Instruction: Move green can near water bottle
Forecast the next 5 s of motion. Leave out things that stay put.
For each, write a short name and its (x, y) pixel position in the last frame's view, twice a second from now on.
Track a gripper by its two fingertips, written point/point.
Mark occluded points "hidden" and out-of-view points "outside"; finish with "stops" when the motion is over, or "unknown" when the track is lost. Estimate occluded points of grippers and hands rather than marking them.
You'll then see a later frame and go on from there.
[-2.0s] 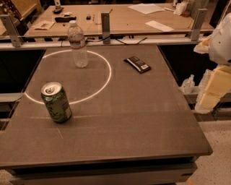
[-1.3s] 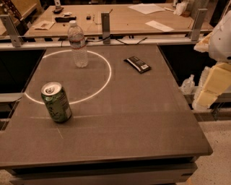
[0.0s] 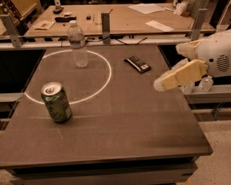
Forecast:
robot gripper with yellow fingers: (156, 87)/(178, 48) (148, 94)/(167, 52) (140, 100)/(156, 56) (129, 110)/(144, 64) (114, 127)/(131, 78) (98, 144)/(118, 92) (82, 152)/(109, 100) (79, 148)/(108, 96) (77, 147)/(107, 95) (69, 139)/(97, 88) (63, 137)/(88, 87)

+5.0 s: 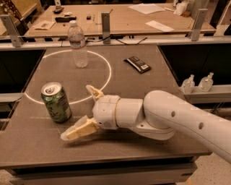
green soda can: (56, 102) (56, 103) (55, 103) (59, 98) (62, 93) (68, 87) (78, 80) (79, 79) (79, 78) (86, 72) (89, 66)
robot gripper with yellow fingers: (63, 137)/(88, 87) (49, 132)/(72, 87) (34, 128)/(56, 88) (40, 115)/(61, 83) (46, 103)/(65, 79) (53, 92)/(71, 74) (64, 82)/(81, 68) (65, 81)/(82, 67) (65, 80)/(83, 67) (74, 74)/(90, 61) (77, 68)/(93, 56)

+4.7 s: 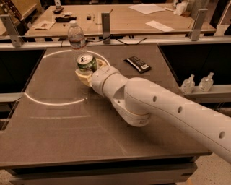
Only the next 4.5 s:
green soda can: (88, 69) (89, 65) (90, 60) (90, 58) (89, 59) (89, 59) stops
robot gripper with yellow fingers: (77, 72)/(92, 59) (77, 66)/(93, 55) (78, 60)/(94, 51) (78, 57)/(94, 49) (77, 57)/(93, 49) (77, 58)/(93, 50) (76, 59)/(93, 51) (73, 63)/(97, 51) (69, 68)/(105, 51) (68, 71)/(110, 51)

